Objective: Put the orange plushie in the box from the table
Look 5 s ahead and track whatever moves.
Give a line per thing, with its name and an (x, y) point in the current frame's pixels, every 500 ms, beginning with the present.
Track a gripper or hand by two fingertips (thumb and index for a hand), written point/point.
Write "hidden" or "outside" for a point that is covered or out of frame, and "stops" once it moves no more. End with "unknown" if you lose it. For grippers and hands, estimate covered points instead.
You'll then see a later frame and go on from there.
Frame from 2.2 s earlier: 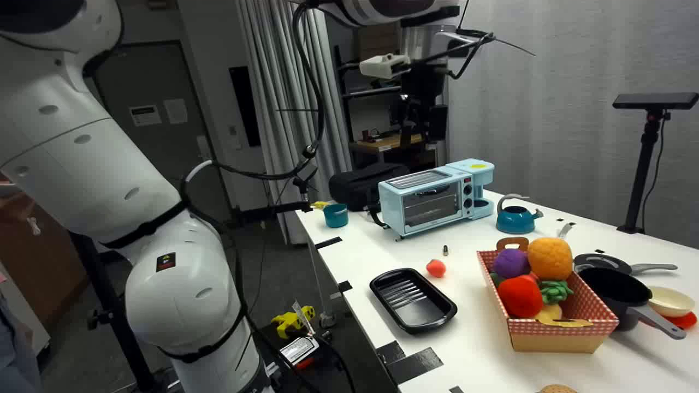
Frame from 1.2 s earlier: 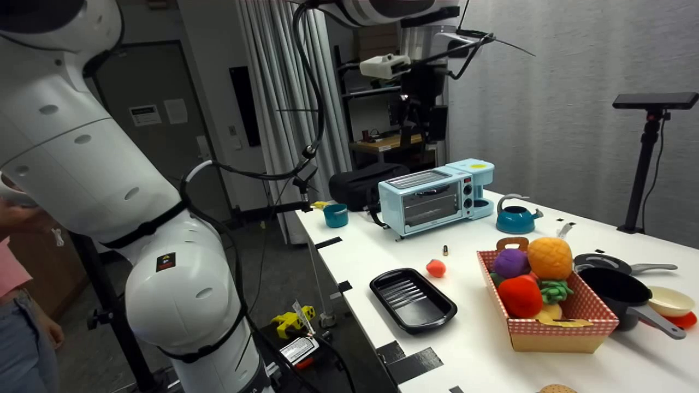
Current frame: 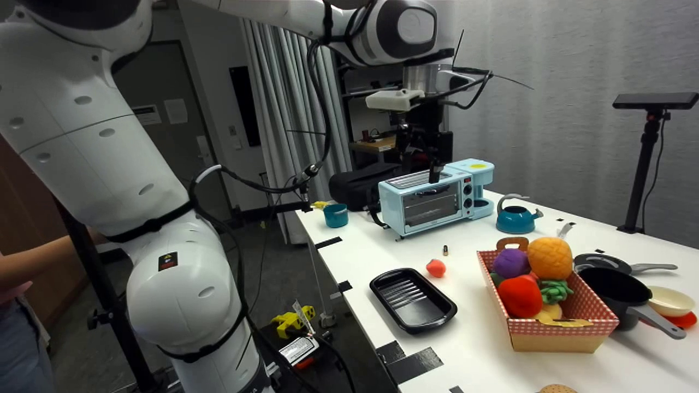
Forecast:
human hand on the left: (118, 216)/(131, 224) (100, 225)/(111, 232) (82, 234)/(92, 239) (68, 243)/(75, 247) (99, 250)/(109, 251) (122, 259)/(135, 256) (118, 269)/(133, 267) (116, 273)/(131, 271) (114, 278)/(128, 275) (122, 278)/(136, 274) (124, 281)/(139, 277)
gripper: (435, 183)/(409, 173) (427, 207)/(398, 198) (426, 209)/(397, 201) (429, 211)/(400, 203) (433, 222)/(405, 214) (450, 231)/(421, 224) (459, 243)/(431, 235) (458, 259)/(431, 250) (454, 270)/(427, 260) (451, 276)/(427, 267) (450, 270)/(431, 263)

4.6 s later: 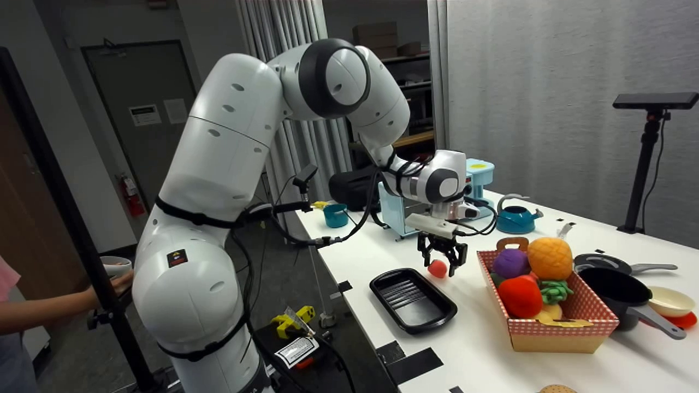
small orange-red plushie: (438, 269) (439, 268) (444, 253) (450, 239) (479, 219) (509, 199) (534, 188) (542, 198) (538, 204) (513, 232) (491, 257)
human hand on the left: (123, 277)/(138, 273) (121, 281)/(136, 276) (76, 263)/(96, 258) (33, 247)/(58, 241) outside outside outside outside outside outside outside
human hand on the right: outside outside outside (55, 332)/(49, 346) (58, 328)/(52, 343) (60, 325)/(54, 340) (63, 321)/(57, 337) (66, 320)/(60, 335) (71, 322)/(64, 335) (69, 324)/(63, 338) (67, 326)/(60, 340)
gripper: (451, 275)/(428, 266) (449, 269)/(434, 263) (449, 267)/(445, 265) (451, 238)/(448, 237) (476, 182)/(473, 181) (512, 169)/(508, 168) (538, 189)/(535, 187) (543, 198)/(541, 196) (548, 201)/(535, 187) (549, 202)/(528, 178) (539, 197)/(518, 174)

